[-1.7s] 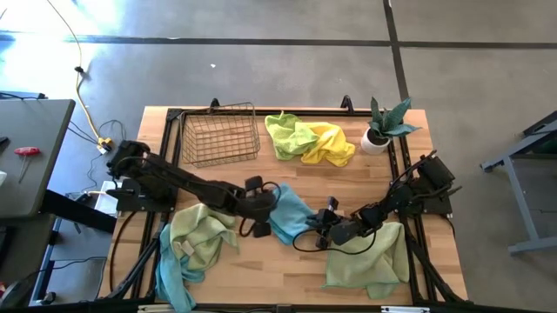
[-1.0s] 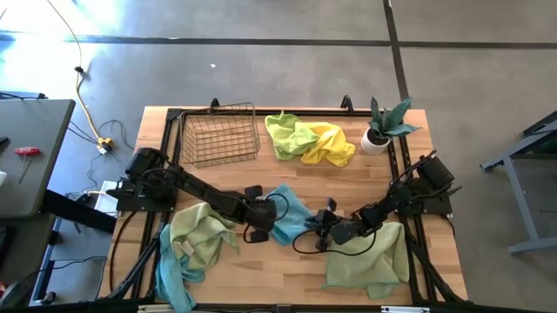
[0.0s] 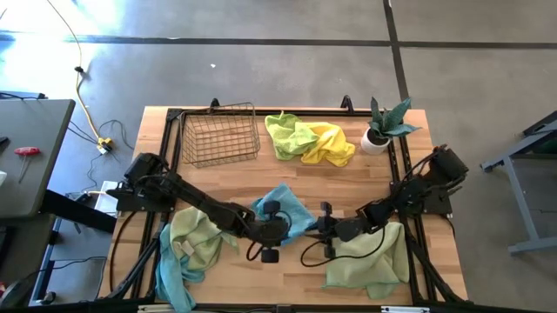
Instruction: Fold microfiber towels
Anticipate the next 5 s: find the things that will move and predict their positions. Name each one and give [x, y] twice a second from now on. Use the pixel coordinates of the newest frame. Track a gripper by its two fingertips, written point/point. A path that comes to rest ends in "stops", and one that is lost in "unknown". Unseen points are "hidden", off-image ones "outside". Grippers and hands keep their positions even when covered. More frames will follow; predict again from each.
robot's left gripper: [289, 231]/[289, 237] [297, 232]/[297, 243] [290, 240]/[290, 249] [300, 237]/[302, 246] [303, 233]/[304, 242] [300, 223]/[300, 232] [295, 215]/[296, 224] [274, 212]/[274, 221] [283, 226]/[284, 235] [275, 232]/[275, 241] [283, 228]/[284, 237]
robot's right gripper: [306, 235]/[306, 231] [314, 234]/[314, 229] [305, 229]/[307, 224] [306, 235]/[307, 231] [305, 227]/[306, 222] [302, 210]/[302, 205] [310, 218]/[313, 213] [308, 219]/[314, 215] [304, 208]/[310, 201] [305, 217]/[308, 206] [307, 212]/[311, 202]

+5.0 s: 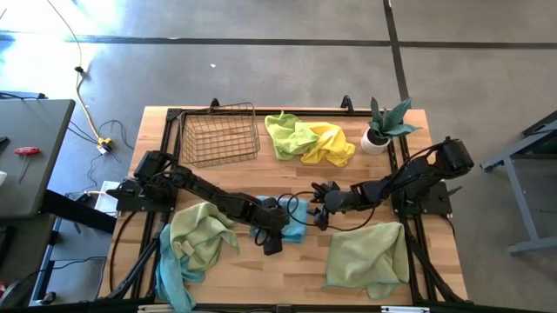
robot's left gripper: [283, 228]/[284, 237] [280, 224]/[280, 233] [275, 236]/[274, 244] [283, 219]/[284, 228] [271, 235]/[271, 244] [263, 218]/[264, 227] [269, 223]/[270, 232] [278, 218]/[278, 227] [264, 212]/[265, 221] [269, 218]/[270, 227] [253, 209]/[256, 217]
robot's right gripper: [307, 212]/[311, 202] [308, 216]/[311, 206] [300, 214]/[299, 202] [300, 217]/[301, 205] [302, 217]/[300, 205] [299, 217]/[301, 206] [299, 216]/[302, 206] [301, 217]/[305, 207] [289, 230]/[293, 221] [288, 231]/[292, 221] [294, 227]/[297, 215]

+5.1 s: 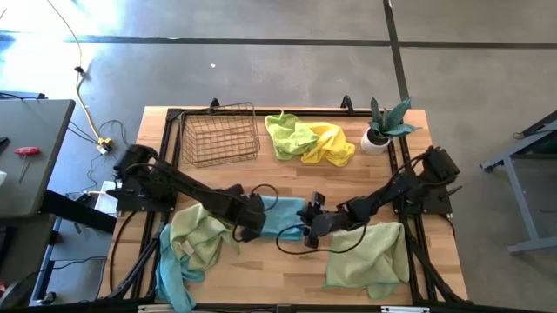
blue microfiber towel: [278, 217] [278, 217] [276, 218] [276, 218] [276, 218] [276, 218] [276, 218] [276, 218] [276, 217] [275, 212] [275, 206]
robot's left gripper: [249, 208]/[252, 216] [242, 200]/[247, 207] [246, 197]/[249, 201] [246, 199]/[250, 205] [245, 204]/[250, 209] [251, 210]/[256, 216] [253, 213]/[260, 218] [251, 211]/[261, 214] [255, 216]/[266, 220] [266, 223]/[271, 225] [266, 227]/[266, 228]
robot's right gripper: [295, 225]/[297, 213] [297, 213]/[300, 201] [288, 212]/[290, 201] stops

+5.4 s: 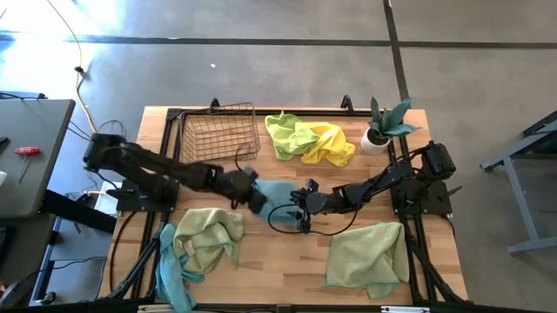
blue microfiber towel: [274, 202] [271, 152] [254, 129] [235, 131] [225, 135] [230, 132] [235, 130] [227, 135] [234, 135] [241, 135] [245, 135]
robot's left gripper: [266, 200]/[266, 200] [271, 148]/[271, 148] [249, 118]/[249, 118] [222, 126]/[222, 126] [205, 138]/[205, 138] [231, 125]/[231, 125] [224, 129]/[224, 129] [222, 130]/[222, 130] [233, 126]/[233, 126] [238, 133]/[238, 133] [252, 123]/[252, 123]

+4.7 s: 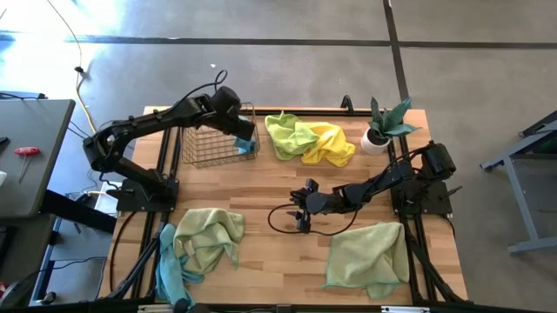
blue microfiber towel: [244, 135] [241, 135] [232, 135] [232, 136] [232, 138] [225, 141] [220, 142] stops
robot's left gripper: [245, 130]/[245, 130] [250, 119]/[250, 119] [228, 129]/[228, 129] [233, 129]/[233, 129] [221, 138]/[222, 138] [209, 140]/[210, 140] [208, 139]/[210, 140] [205, 135]/[210, 140] [206, 129]/[212, 133] [238, 160]/[242, 165] [230, 223]/[233, 231]

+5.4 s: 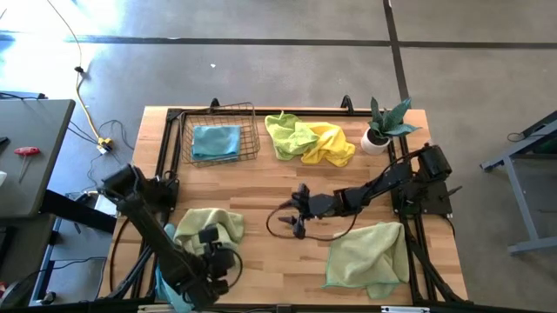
pale green microfiber towel: [208, 237] [208, 237] [208, 237] [208, 237] [208, 237] [211, 238] [213, 238] [230, 236] [257, 233] [284, 228] [308, 215]
robot's left gripper: [230, 250]/[231, 258] [231, 261]/[232, 269] [228, 269]/[229, 277] [223, 273]/[224, 282] [223, 273]/[224, 281] [224, 272]/[225, 280] [224, 271]/[225, 280] [237, 257]/[239, 265] [252, 233]/[255, 240] [262, 211]/[266, 218] [277, 197]/[283, 203]
robot's right gripper: [278, 220]/[280, 208] [274, 236]/[274, 224] [255, 245]/[253, 232] [239, 243]/[237, 230] [239, 239]/[237, 227] [240, 236]/[239, 230] [247, 235]/[247, 235] [273, 231]/[273, 231] [290, 218]/[290, 218] [305, 205]/[305, 205] [312, 185]/[312, 185]

